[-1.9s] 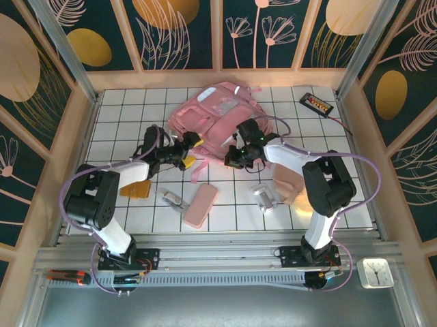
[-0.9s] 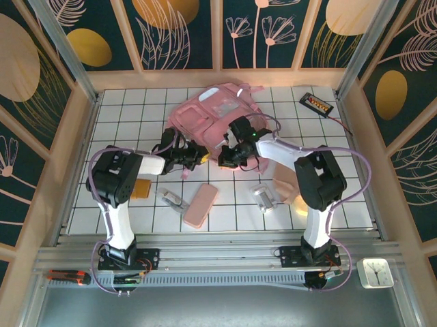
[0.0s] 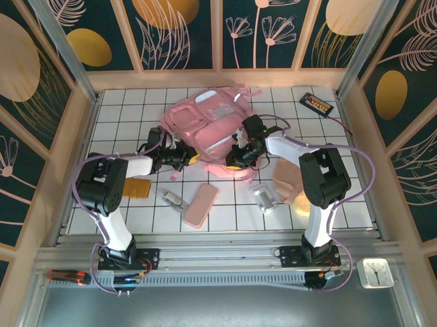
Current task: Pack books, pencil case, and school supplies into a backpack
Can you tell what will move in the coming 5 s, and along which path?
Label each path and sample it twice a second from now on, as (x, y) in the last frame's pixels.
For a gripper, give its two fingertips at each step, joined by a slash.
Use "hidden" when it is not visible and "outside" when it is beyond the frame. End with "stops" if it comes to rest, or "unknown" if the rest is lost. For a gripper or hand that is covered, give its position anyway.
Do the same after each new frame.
pink backpack: (211, 131) (211, 131) (212, 131) (213, 131) (212, 131) (210, 131) (201, 128) (189, 125) (184, 123) (184, 123) (207, 127)
robot's left gripper: (199, 155)/(200, 154) (200, 153)/(200, 152) (202, 152)/(202, 151) (203, 152)/(203, 152) (203, 152)/(203, 152) (201, 153)/(201, 153) (194, 150)/(194, 150) (167, 136)/(167, 136) (164, 152)/(173, 136) (189, 163)/(195, 144) (190, 160)/(196, 146)
robot's right gripper: (225, 165)/(227, 166) (208, 169)/(219, 171) (199, 167)/(210, 168) (206, 165)/(216, 168) (210, 165)/(210, 165) (212, 168)/(212, 168) (234, 161)/(234, 161) (251, 163)/(251, 163) (220, 141)/(229, 142) (221, 140)/(230, 141) (225, 157)/(225, 157)

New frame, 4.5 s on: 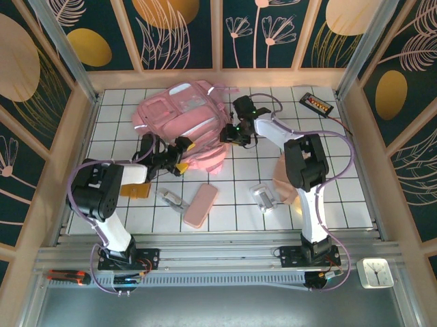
pink backpack: (184, 123) (207, 127) (222, 129) (223, 130) (223, 129) (222, 129) (217, 130) stops
robot's left gripper: (189, 163)/(195, 144) (189, 160)/(196, 146) (189, 156)/(189, 155) (189, 149)/(189, 149) (191, 147)/(191, 147) (192, 150)/(192, 150) (181, 150)/(181, 150) stops
robot's right gripper: (221, 140)/(230, 141) (225, 158)/(225, 158) (207, 154)/(217, 155) (201, 157)/(210, 158) (200, 155)/(201, 156) (212, 149)/(212, 149) (250, 152)/(250, 152) (204, 153)/(212, 154) (201, 155)/(206, 156) (202, 154)/(206, 154) (201, 152)/(205, 152)

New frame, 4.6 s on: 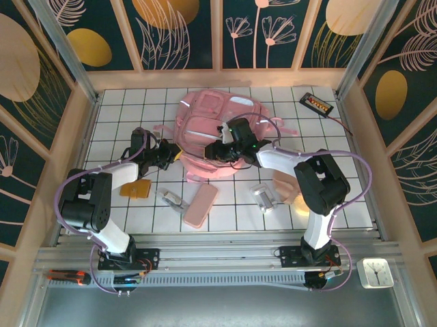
robot's left gripper: (182, 150)/(182, 150) (182, 150)/(182, 150) (182, 150)/(182, 150) (182, 150)/(182, 150) (182, 149)/(182, 149) (185, 149)/(185, 149) (174, 129)/(188, 118) (201, 133)/(216, 144) (216, 148)/(217, 149) (215, 145)/(215, 146) (207, 158)/(207, 158)
robot's right gripper: (203, 153)/(206, 154) (201, 153)/(204, 154) (201, 155)/(205, 156) (204, 155)/(204, 155) (217, 152)/(217, 152) (242, 149)/(243, 150) (246, 141)/(246, 141) (233, 137)/(233, 137) (226, 137)/(226, 138) (248, 128)/(248, 128) (254, 131)/(254, 131)

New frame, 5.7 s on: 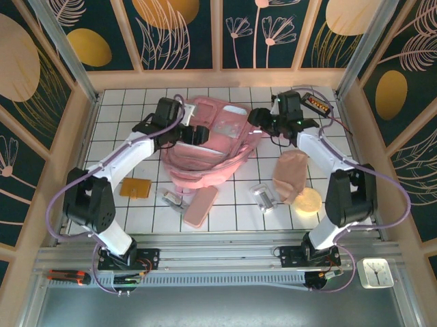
pink backpack: (210, 140) (210, 140) (210, 140) (209, 140) (209, 139) (213, 133) (215, 129) (214, 129) (212, 128) stops
robot's left gripper: (191, 129)/(207, 133) (195, 157)/(202, 144) (198, 156)/(202, 142) (194, 165)/(199, 151) (198, 162)/(201, 151) (200, 151)/(200, 151) (201, 128)/(201, 128) (200, 124)/(200, 124) (199, 109)/(199, 109) stops
robot's right gripper: (248, 117)/(258, 121) (237, 128)/(247, 132) (233, 137)/(243, 141) (231, 140)/(240, 144) (223, 146)/(233, 150) (226, 146)/(236, 150) (238, 129)/(245, 130) (237, 139)/(243, 132) (246, 143)/(254, 134) (241, 139)/(247, 131) (240, 131)/(244, 126)

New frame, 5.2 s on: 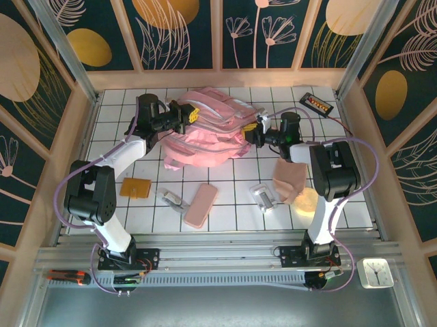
pink backpack: (209, 127) (209, 127) (208, 127) (207, 126) (208, 127) (208, 127) (208, 127) (207, 129) (207, 129) (217, 132) (220, 133)
robot's left gripper: (199, 109)/(199, 109) (199, 109)/(199, 109) (198, 108)/(198, 108) (197, 108)/(197, 108) (197, 109)/(197, 109) (197, 109)/(197, 109) (197, 110)/(197, 110) (196, 117)/(196, 117) (198, 119)/(198, 119) (186, 129)/(188, 119) (190, 150)/(193, 142)
robot's right gripper: (241, 130)/(243, 128) (241, 133)/(241, 131) (237, 132)/(239, 128) (238, 129)/(238, 129) (237, 130)/(238, 129) (238, 128)/(238, 128) (233, 134)/(233, 134) (221, 142)/(221, 142) (203, 147)/(203, 147) (232, 141)/(232, 141) (236, 146)/(236, 146)

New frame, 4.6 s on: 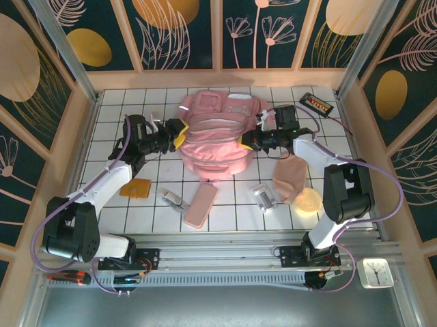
pink backpack: (220, 132) (220, 133) (222, 133) (234, 135) (233, 134) (236, 133) (239, 132) (242, 131) (248, 129) stops
robot's left gripper: (185, 135)/(188, 125) (192, 152)/(194, 144) (197, 146)/(197, 146) (202, 144)/(202, 144) (197, 138)/(198, 135) (193, 113)/(202, 109) (199, 132)/(206, 143) (209, 135)/(212, 143) (217, 129)/(217, 129) (215, 121)/(215, 121) (201, 126)/(208, 133)
robot's right gripper: (237, 141)/(237, 141) (236, 146)/(236, 146) (235, 147)/(235, 147) (220, 155)/(220, 155) (210, 158)/(210, 158) (234, 155)/(234, 155) (241, 153)/(241, 153) (241, 151)/(241, 151) (242, 150)/(242, 150) (244, 145)/(244, 145) (240, 138)/(240, 138)

